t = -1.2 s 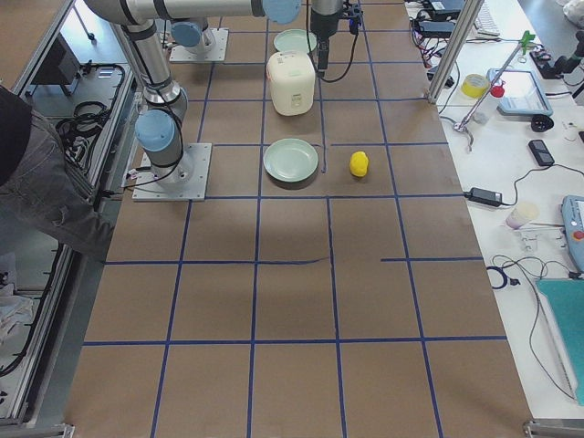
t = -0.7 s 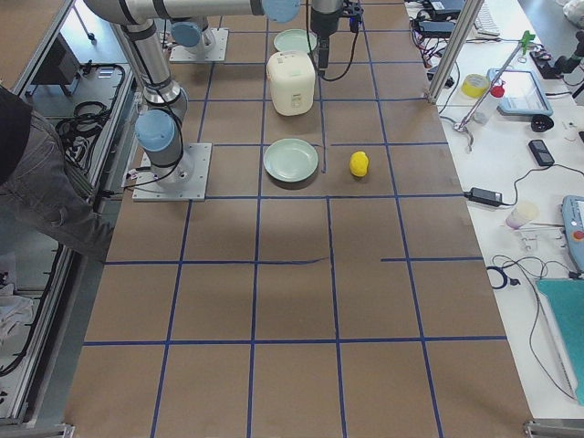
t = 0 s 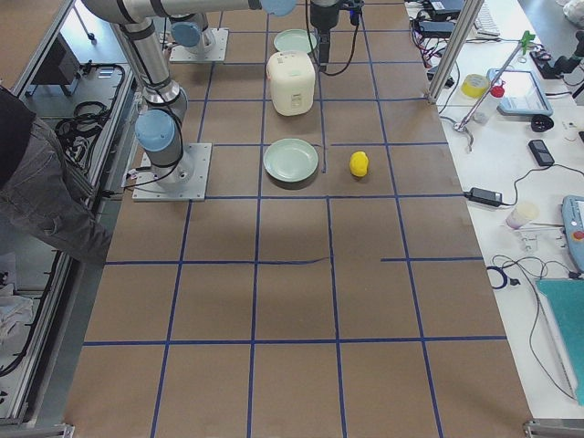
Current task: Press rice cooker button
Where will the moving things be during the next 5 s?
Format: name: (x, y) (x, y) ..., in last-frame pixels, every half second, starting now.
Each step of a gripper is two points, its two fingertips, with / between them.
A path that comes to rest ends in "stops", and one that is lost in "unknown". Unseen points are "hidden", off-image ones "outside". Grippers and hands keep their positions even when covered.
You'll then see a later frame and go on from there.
white rice cooker: (291, 83) (291, 83) (291, 83) (291, 83) (291, 83) (291, 83) (291, 83) (291, 82) (291, 79) (291, 76) (291, 69)
black robot gripper: (323, 68)/(323, 66) (322, 68)/(322, 66) (319, 65)/(319, 62) (313, 61)/(313, 58) (304, 59)/(304, 56) (300, 64)/(300, 61) (297, 70)/(297, 67) (297, 69)/(297, 66) (300, 59)/(300, 57) (304, 50)/(304, 47) (313, 50)/(313, 47)

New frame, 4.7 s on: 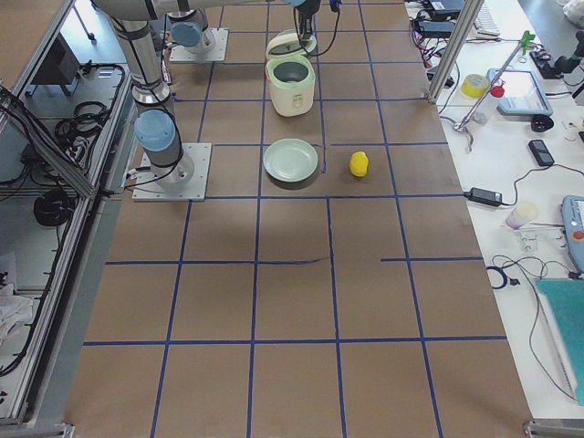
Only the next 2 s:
black robot gripper: (305, 47)/(305, 44) (317, 52)/(317, 49) (323, 58)/(323, 55) (325, 65)/(325, 62) (327, 70)/(327, 68)

